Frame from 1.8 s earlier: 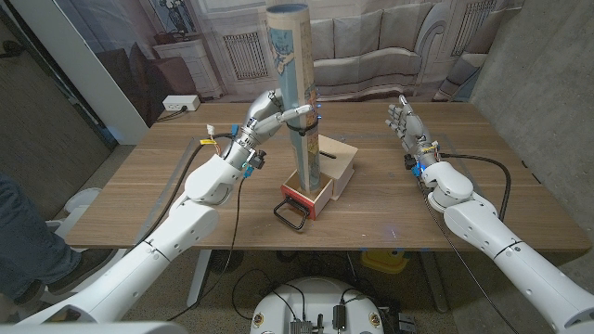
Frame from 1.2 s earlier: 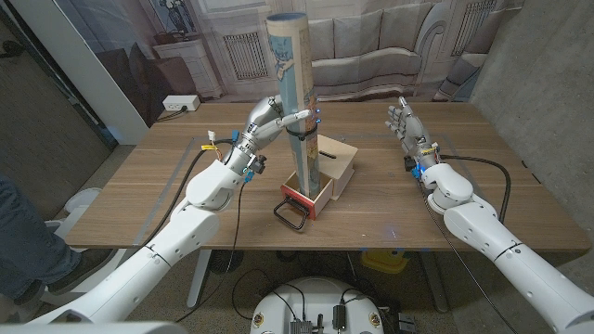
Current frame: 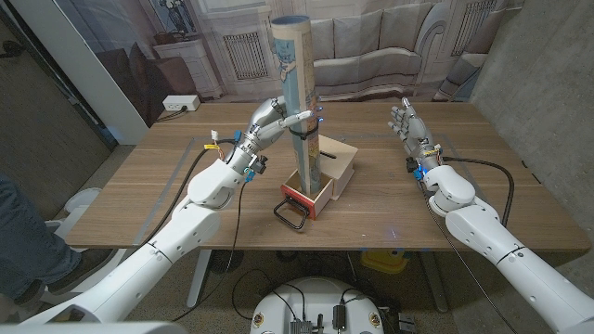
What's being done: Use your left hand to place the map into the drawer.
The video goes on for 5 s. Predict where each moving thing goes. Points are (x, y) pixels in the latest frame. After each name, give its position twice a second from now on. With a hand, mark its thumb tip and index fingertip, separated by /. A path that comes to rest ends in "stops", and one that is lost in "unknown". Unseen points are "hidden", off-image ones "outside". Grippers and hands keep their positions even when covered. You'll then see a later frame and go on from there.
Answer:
rolled map with black band: (302, 106) (301, 114) (299, 119) (297, 120) (295, 121) (293, 121) (290, 123) (283, 127) (277, 132) (272, 137) (270, 140)
left robot hand: (312, 113)/(316, 96) (310, 110)/(317, 91) (308, 109)/(317, 88) (307, 110)/(315, 87) (306, 110)/(313, 87) (304, 112)/(311, 88) (301, 117)/(307, 91) (296, 124)/(301, 95) (290, 129)/(294, 97) (284, 132)/(287, 98) (279, 132)/(280, 93)

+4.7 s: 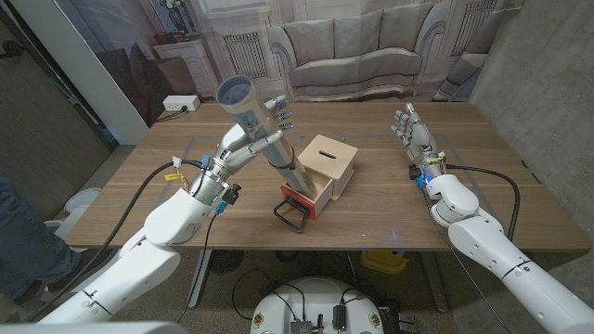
rolled map with black band: (271, 138) (268, 141) (269, 140) (267, 141) (263, 141) (258, 142) (253, 143) (249, 149) (245, 155) stops
left robot hand: (282, 134)/(285, 97) (277, 131)/(276, 90) (273, 122)/(270, 77) (263, 112)/(256, 64) (248, 102)/(239, 54) (235, 92)/(222, 45) (224, 83)/(209, 37) (220, 75)/(202, 32) (215, 66)/(195, 26) (217, 60)/(195, 21) (216, 56)/(193, 16)

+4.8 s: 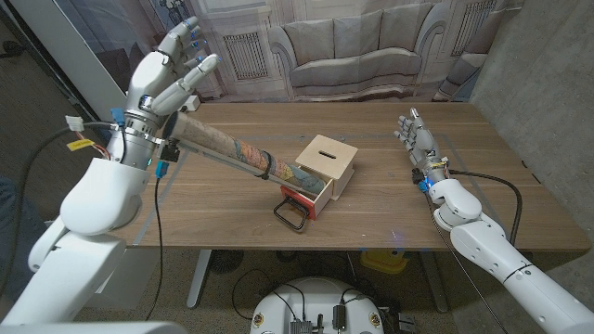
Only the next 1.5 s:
left robot hand: (218, 58)/(196, 19) (214, 54)/(191, 14) (210, 51)/(185, 9) (207, 48)/(181, 6)

